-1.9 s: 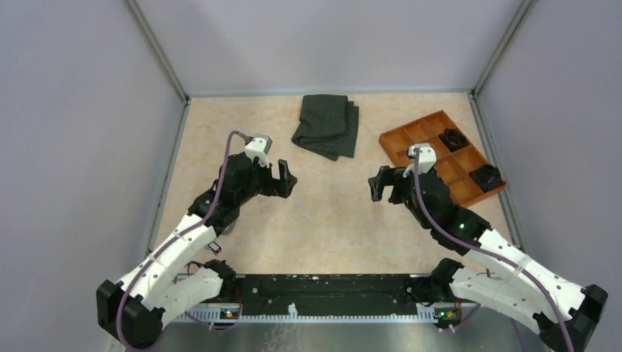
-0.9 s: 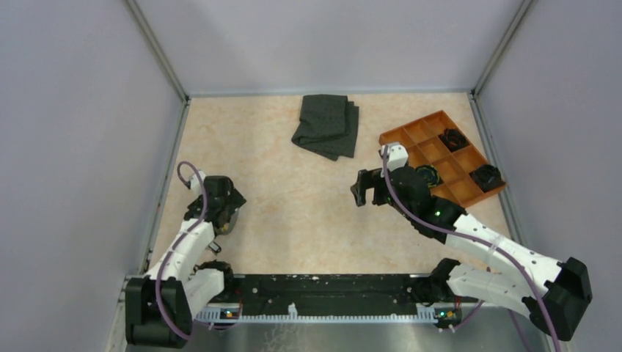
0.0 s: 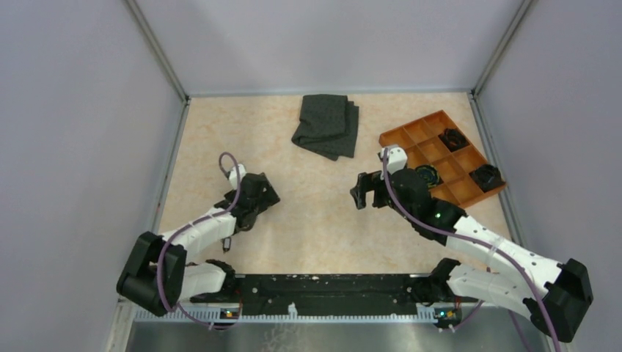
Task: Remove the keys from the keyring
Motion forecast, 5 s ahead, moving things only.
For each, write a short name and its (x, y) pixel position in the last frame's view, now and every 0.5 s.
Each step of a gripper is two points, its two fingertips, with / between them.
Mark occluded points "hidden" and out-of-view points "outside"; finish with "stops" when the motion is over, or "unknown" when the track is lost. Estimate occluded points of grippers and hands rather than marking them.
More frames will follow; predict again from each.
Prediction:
metal keyring plate with tagged keys: (242, 218) (281, 213) (281, 211) (283, 210) (289, 207) (302, 210) (303, 213) (304, 214) (306, 213) (309, 208) (312, 205)
robot's left gripper: (252, 209)/(273, 197) (285, 207)/(309, 200) (266, 197)/(286, 192) (269, 203)/(277, 201) (277, 198)/(277, 198) (298, 200)/(301, 199) (282, 212)/(291, 211) (280, 223)/(288, 221) (286, 216)/(287, 215) (293, 202)/(294, 202) (290, 191)/(303, 191)
robot's right gripper: (351, 191)/(378, 182) (355, 189)/(382, 183) (328, 205)/(346, 201) (322, 207)/(336, 205) (316, 214)/(329, 214) (314, 213)/(325, 215) (315, 203)/(328, 202) (305, 200)/(319, 197) (304, 201)/(319, 198) (312, 194)/(327, 193) (319, 193)/(337, 191)

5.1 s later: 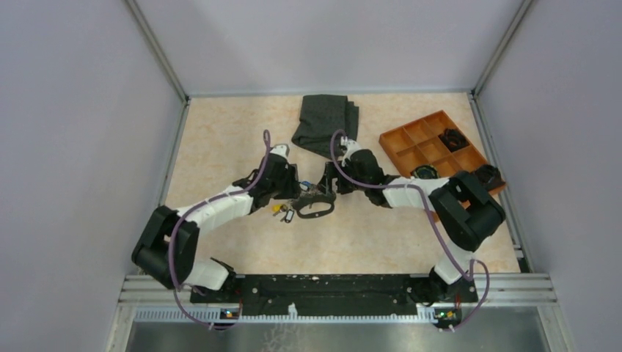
metal keyring plate with tagged keys: (313, 204) (314, 204) (314, 210) (313, 216) (308, 218) (305, 223) (305, 220) (304, 216) (301, 213) (301, 207) (299, 194)
robot's left gripper: (287, 191)/(300, 190) (292, 221)/(301, 220) (295, 211)/(299, 211) (294, 208)/(297, 207) (286, 208)/(293, 206) (277, 217)/(288, 212) (284, 233)/(291, 224) (296, 226)/(300, 219) (301, 213)/(303, 208) (304, 203)/(304, 203) (305, 186)/(305, 186)
robot's right gripper: (317, 188)/(335, 184) (309, 189)/(325, 183) (312, 206)/(327, 204) (315, 215)/(322, 217) (317, 214)/(317, 214) (314, 212)/(315, 212) (316, 211)/(316, 211) (315, 210)/(315, 210) (314, 207)/(314, 207) (311, 205)/(311, 205) (316, 197)/(323, 200)

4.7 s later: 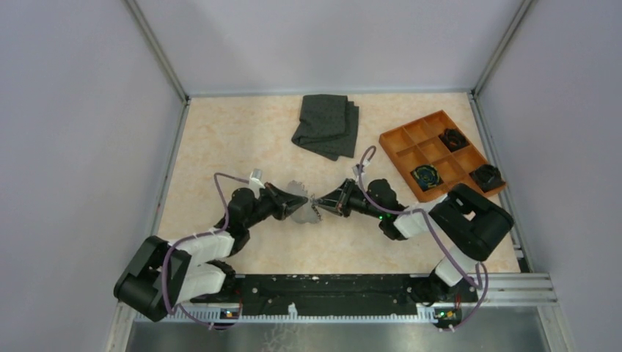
metal keyring plate with tagged keys: (302, 203) (296, 186) (301, 195) (304, 194) (306, 195) stops
robot's left gripper: (307, 198)/(307, 198) (305, 184)/(305, 184) (310, 197)/(310, 197) (314, 191)/(314, 191) (317, 194)/(317, 194) stops
robot's right gripper: (313, 202)/(314, 203) (323, 195)/(335, 193) (334, 212)/(342, 190) (324, 238)/(328, 212) (319, 235)/(322, 216) (316, 235)/(317, 221) (313, 234)/(314, 221) (312, 232)/(313, 220) (310, 228)/(312, 217) stops

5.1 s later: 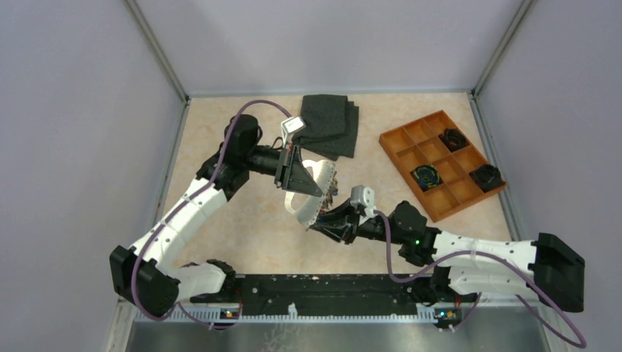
robot's left gripper: (322, 192)/(322, 192) (322, 192)/(322, 192) (322, 192)/(322, 192) (318, 185)/(318, 185) (315, 190)/(315, 190) (314, 198)/(314, 198) (312, 196)/(312, 196) (309, 189)/(309, 189) (309, 193)/(309, 193) stops
robot's right gripper: (309, 224)/(310, 219) (309, 223)/(310, 220) (312, 223)/(313, 222) (317, 222)/(318, 221) (317, 220)/(317, 219) (314, 219)/(314, 218) (319, 217)/(319, 216) (322, 219)/(323, 218) (318, 218)/(319, 217) stops

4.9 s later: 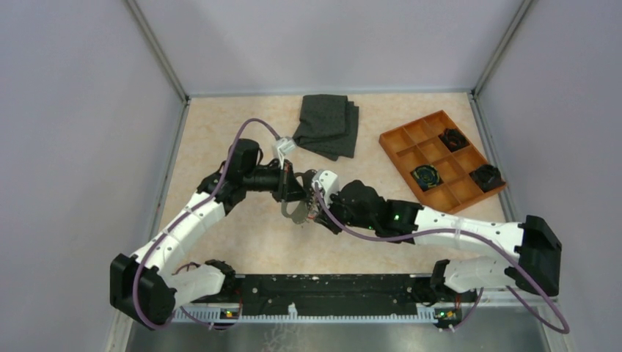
robot's right gripper: (314, 218)/(315, 218) (316, 215)/(317, 215) (319, 216)/(320, 215) (318, 218)/(319, 217) (315, 216)/(315, 216) (317, 215)/(317, 215) (324, 212)/(324, 211) (325, 210)/(325, 210) (329, 207)/(329, 206) stops

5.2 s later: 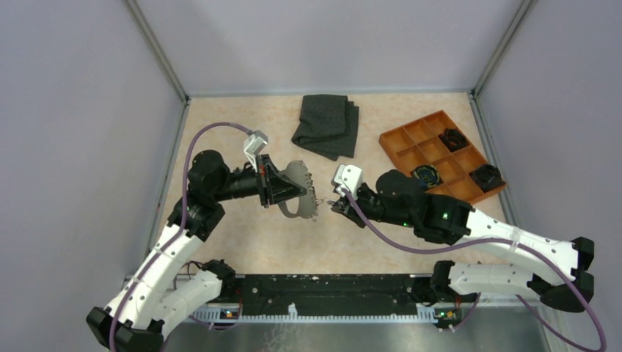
metal keyring plate with tagged keys: (298, 190) (298, 190) (307, 195) (317, 201) (326, 207) (328, 210) (329, 210) (330, 206) (330, 202) (330, 202) (330, 207)
robot's left gripper: (306, 189)/(306, 189) (306, 189)/(306, 189) (308, 188)/(308, 188) (307, 189)/(310, 192) (301, 193)/(308, 199) (298, 185)/(304, 194) (319, 197)/(322, 203) (335, 201)/(336, 204) (336, 199)/(338, 201) stops
robot's right gripper: (332, 206)/(332, 206) (332, 205)/(332, 205) (333, 201)/(333, 200) (338, 201)/(338, 200) (342, 201)/(342, 200) (344, 202)/(344, 201) (340, 201)/(341, 200) stops

